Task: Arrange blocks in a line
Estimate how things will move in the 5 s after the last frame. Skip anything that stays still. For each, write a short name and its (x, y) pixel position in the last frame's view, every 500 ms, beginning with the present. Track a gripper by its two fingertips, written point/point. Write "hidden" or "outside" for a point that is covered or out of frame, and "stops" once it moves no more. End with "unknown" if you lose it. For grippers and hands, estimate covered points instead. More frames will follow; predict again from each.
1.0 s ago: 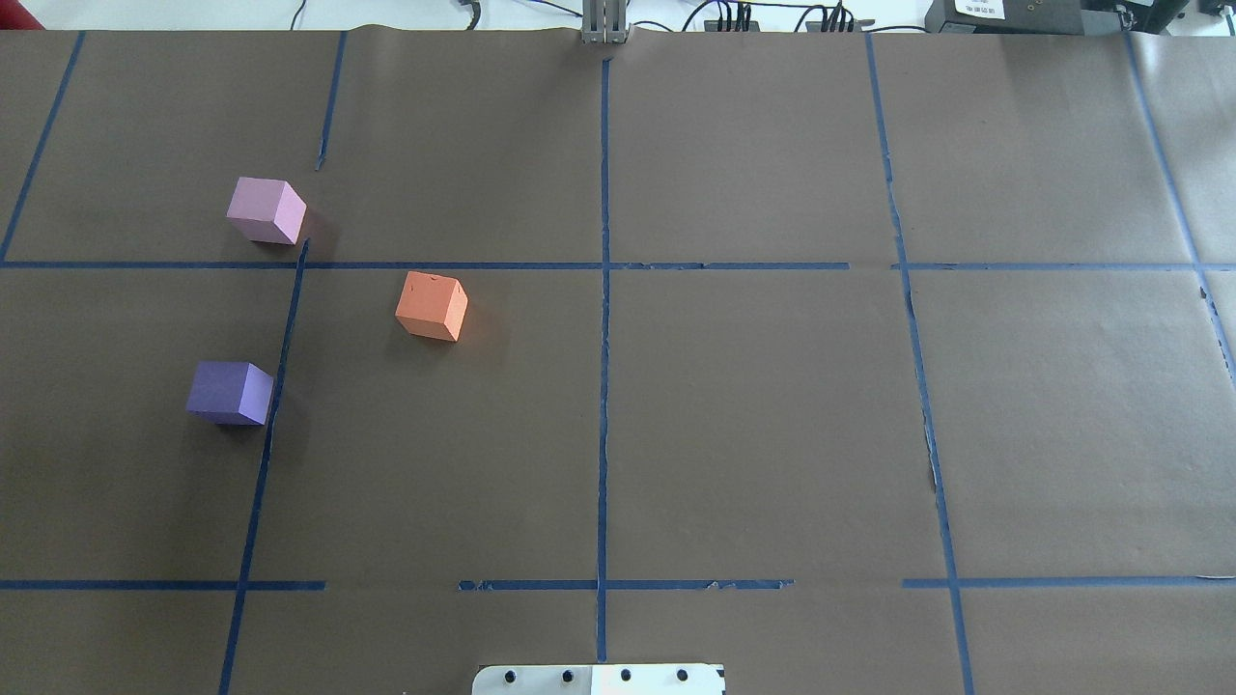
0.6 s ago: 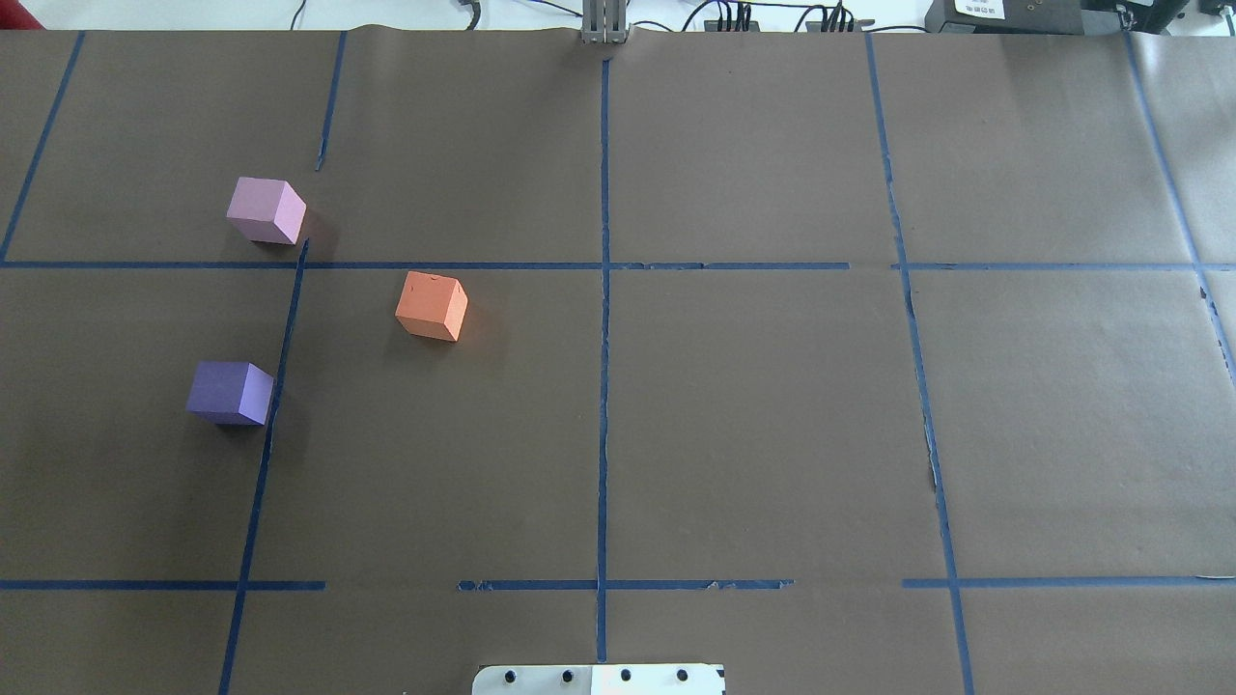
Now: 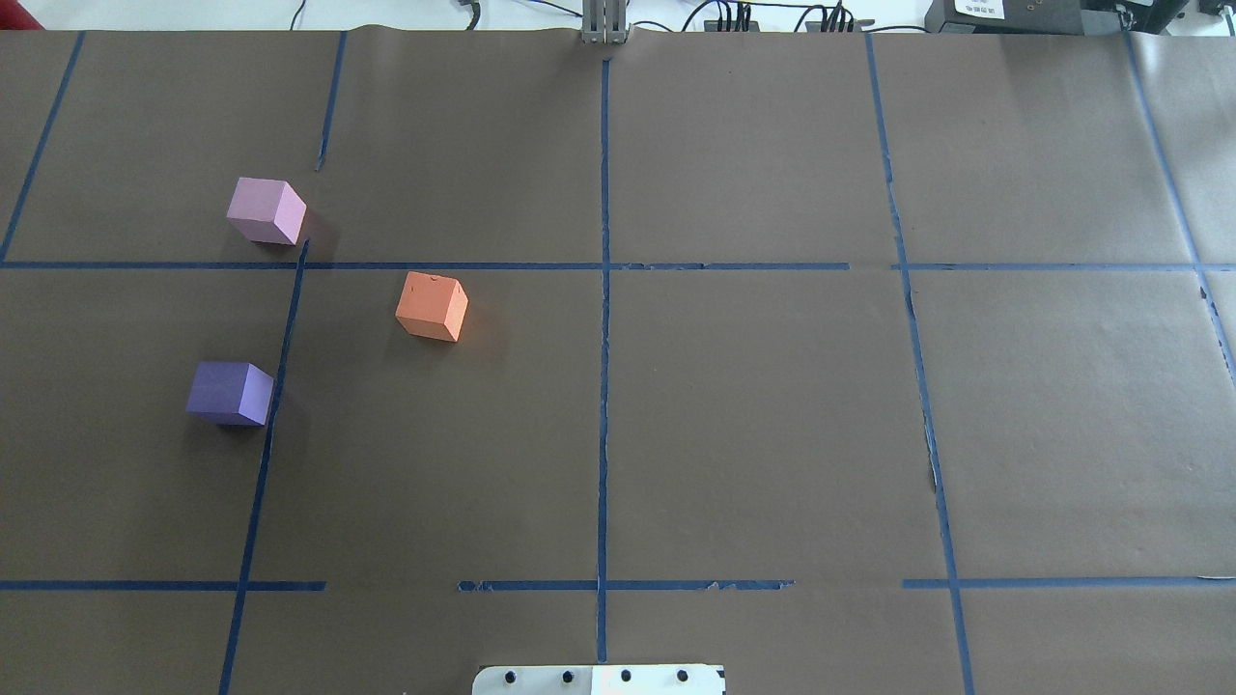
orange block: (431, 307) (431, 307) (431, 307) (431, 307) (431, 307) (402, 303) (281, 284) (231, 279) stops
robot's left gripper: outside (218, 186)/(284, 198) (350, 246)/(416, 254) (388, 282)/(454, 286) (407, 310)/(459, 313) (395, 306)/(437, 308) (243, 276)/(287, 280) (207, 280)/(251, 284) (201, 281)/(260, 285) (149, 242)/(220, 246) outside

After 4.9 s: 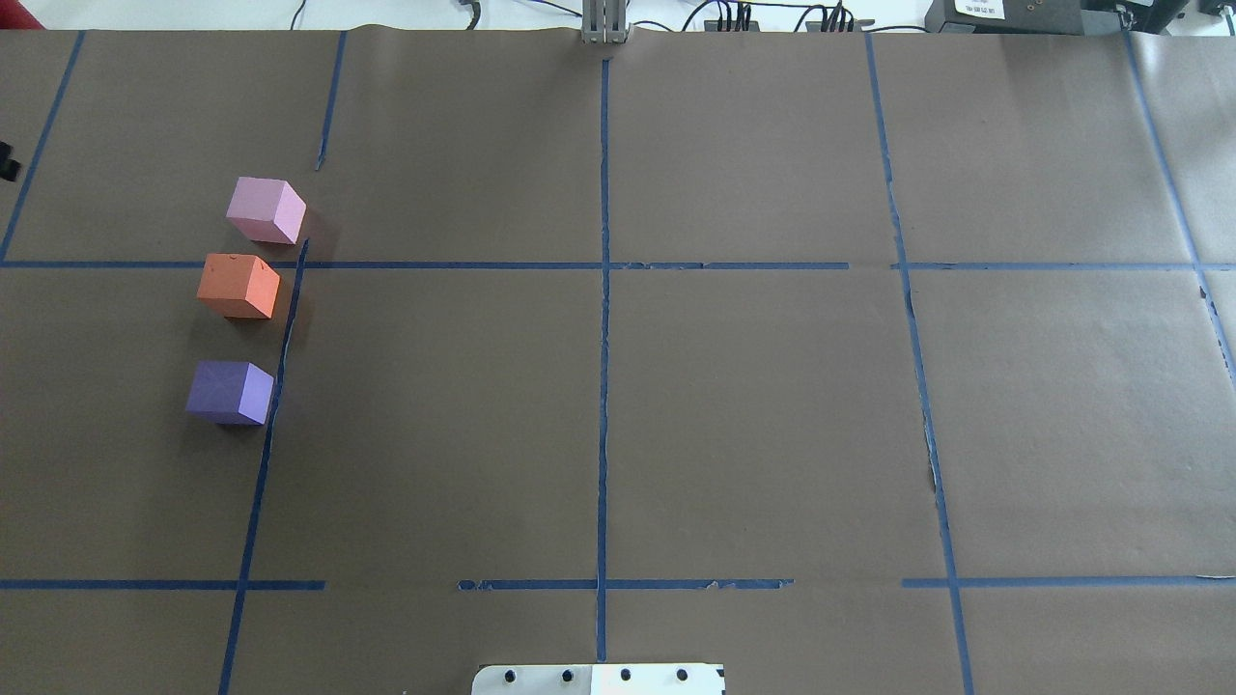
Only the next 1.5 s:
robot's left gripper: outside/(16, 175) outside outside outside

